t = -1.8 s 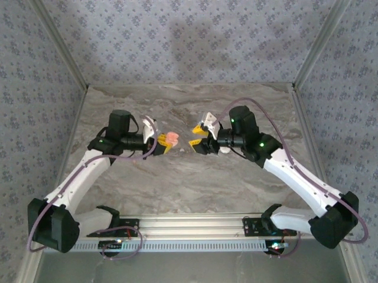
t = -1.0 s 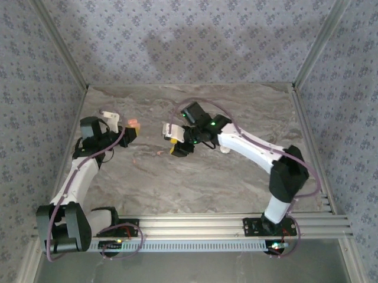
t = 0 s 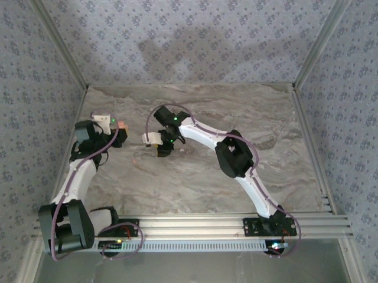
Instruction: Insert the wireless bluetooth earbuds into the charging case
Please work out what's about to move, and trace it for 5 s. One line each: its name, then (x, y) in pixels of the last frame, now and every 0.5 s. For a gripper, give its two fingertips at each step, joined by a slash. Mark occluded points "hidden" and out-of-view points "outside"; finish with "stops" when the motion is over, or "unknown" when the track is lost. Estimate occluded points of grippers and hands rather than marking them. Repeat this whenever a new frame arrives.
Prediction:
pink charging case: (122, 126) (122, 124) (122, 124) (124, 124) (138, 125) (142, 124) (141, 125) (141, 125) (141, 125) (141, 124) (154, 126)
pink earbud: hidden hidden hidden hidden hidden (204, 168) (204, 168) (204, 168) (204, 168) (205, 168) (200, 155)
robot's left gripper: (123, 130)/(126, 130) (123, 128)/(125, 128) (123, 127)/(125, 127) (123, 128)/(125, 128) (139, 129)/(141, 130) (142, 128)/(145, 129) (142, 129)/(144, 130) (141, 130)/(144, 131) (141, 129)/(144, 130) (141, 129)/(144, 130) (154, 131)/(156, 132)
robot's right gripper: (158, 155)/(157, 147) (158, 156)/(157, 151) (159, 155)/(159, 151) (167, 157)/(167, 154) (196, 166)/(198, 163) (199, 166)/(209, 162) (201, 161)/(210, 158) (201, 167)/(208, 164) (201, 168)/(207, 165) (202, 168)/(207, 166) (204, 157)/(207, 156)

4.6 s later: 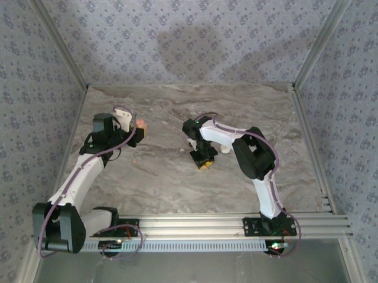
pink charging case: (141, 124) (157, 126) (173, 128) (182, 128) (182, 126) (182, 125) (182, 123) stops
pink earbud: (206, 167) (199, 152) (192, 136) (188, 126) (186, 125) stops
robot's left gripper: (141, 129)/(144, 130) (157, 133)/(160, 134) (178, 135)/(179, 138) (182, 131)/(184, 134) (183, 128)/(184, 131) stops
robot's right gripper: (203, 167)/(207, 166) (204, 150)/(207, 149) (200, 123)/(203, 122) (189, 123)/(192, 122) (185, 123)/(187, 121) (184, 125)/(187, 123) (182, 126)/(189, 120) (188, 122)/(196, 116) (185, 128)/(194, 123) (186, 129)/(195, 125) (190, 125)/(199, 122)

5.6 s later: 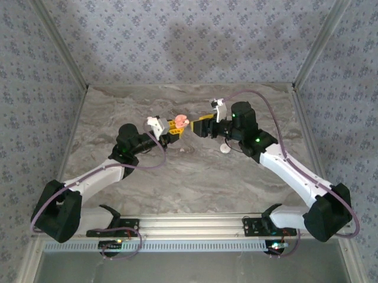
pink charging case: (181, 121) (181, 121) (180, 121) (180, 122) (180, 121) (171, 118) (154, 116) (129, 118) (117, 125) (112, 127) (110, 127)
pink earbud: (186, 122) (186, 122) (185, 121) (184, 122) (182, 123) (173, 120) (156, 117) (138, 116) hidden hidden hidden
robot's left gripper: (181, 125)/(183, 128) (181, 125)/(183, 128) (181, 125)/(183, 128) (181, 125)/(183, 129) (180, 125)/(182, 128) (177, 124)/(179, 127) (158, 120)/(160, 122) (128, 122)/(131, 122) (118, 129)/(121, 128) (114, 130)/(116, 130) (113, 130)/(116, 130)
robot's right gripper: (191, 123)/(200, 120) (190, 123)/(194, 121) (189, 121)/(192, 120) (188, 121)/(192, 119) (184, 120)/(188, 117) (183, 122)/(188, 119) (179, 119)/(185, 115) (163, 129)/(170, 127) (148, 140)/(155, 138) (144, 148)/(150, 146) (131, 159)/(137, 155)

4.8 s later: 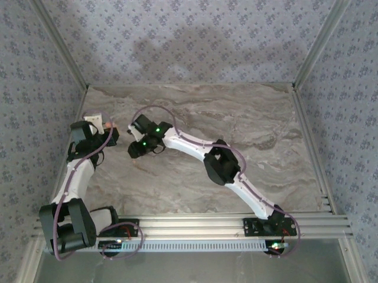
pink charging case: (110, 127) (110, 126) (110, 125) (113, 124) (120, 122) (124, 121) (129, 121) (118, 119) (116, 120) (116, 120) (120, 121)
robot's left gripper: (113, 130)/(116, 130) (113, 129)/(115, 129) (112, 128)/(115, 128) (113, 128)/(116, 128) (123, 124)/(126, 124) (133, 124)/(135, 124) (132, 124)/(135, 124) (119, 122)/(122, 121) (118, 123)/(121, 123) stops
robot's right gripper: (132, 155)/(139, 152) (133, 162)/(139, 156) (132, 160)/(137, 156) (143, 163)/(146, 160) (169, 162)/(172, 159) (190, 162)/(195, 159) (182, 149)/(189, 145) (146, 158)/(152, 148) (136, 164)/(140, 152) (136, 162)/(137, 156) (144, 164)/(145, 160)

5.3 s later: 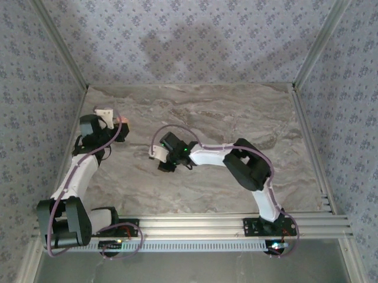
pink charging case: (122, 122) (132, 120) (132, 119) (132, 119) (132, 119) (132, 119) (132, 119) (132, 119) (132, 119) (133, 119) (135, 119)
pink earbud: hidden hidden (188, 175) (188, 175) (188, 175) (192, 170) (193, 169) (193, 169) (198, 167) stops
robot's left gripper: (124, 125)/(127, 125) (134, 124)/(137, 124) (134, 122)/(136, 123) (134, 122)/(136, 123) (133, 122)/(136, 123) (133, 122)/(136, 123) (133, 123)/(136, 123) (133, 123)/(135, 123) (133, 123)/(135, 123) (133, 123)/(136, 123) (137, 123)/(139, 123)
robot's right gripper: (160, 167)/(161, 163) (186, 175)/(190, 169) (179, 158)/(185, 154) (174, 173)/(180, 170) (178, 179)/(184, 175) (181, 173)/(189, 169) (178, 166)/(185, 161) (181, 172)/(187, 167) (187, 167)/(194, 163) (193, 167)/(201, 163) (204, 163)/(204, 153)

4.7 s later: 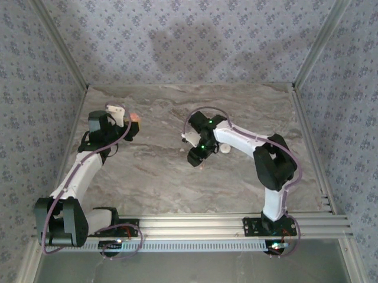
pink charging case: (134, 119) (135, 119) (136, 119) (136, 119) (136, 119) (146, 122) (163, 125) (183, 125) (189, 124) (189, 122) (189, 121)
pink earbud: (136, 119) (138, 120) (139, 120) (139, 120) (139, 120) (148, 123) (165, 126) (185, 127) (191, 127) hidden hidden
pink earbud: (201, 167) (201, 167) (201, 167) (200, 168) (200, 169) hidden hidden (197, 129) (194, 121) (191, 120) (191, 119)
robot's left gripper: (135, 123)/(138, 123) (137, 123)/(140, 123) (137, 123)/(140, 124) (138, 124)/(140, 124) (138, 124)/(140, 124) (140, 125)/(142, 126) (164, 129)/(166, 131) (184, 129)/(186, 131) (191, 128)/(192, 130) (191, 126)/(192, 128) (190, 124)/(192, 127)
robot's right gripper: (193, 164)/(201, 157) (206, 163)/(204, 154) (205, 167)/(200, 161) (203, 167)/(198, 162) (202, 169)/(199, 166) (200, 167)/(198, 164) (193, 150)/(194, 147) (198, 128)/(199, 126) (194, 121)/(195, 118) (191, 122)/(192, 120) (191, 119)/(193, 117)

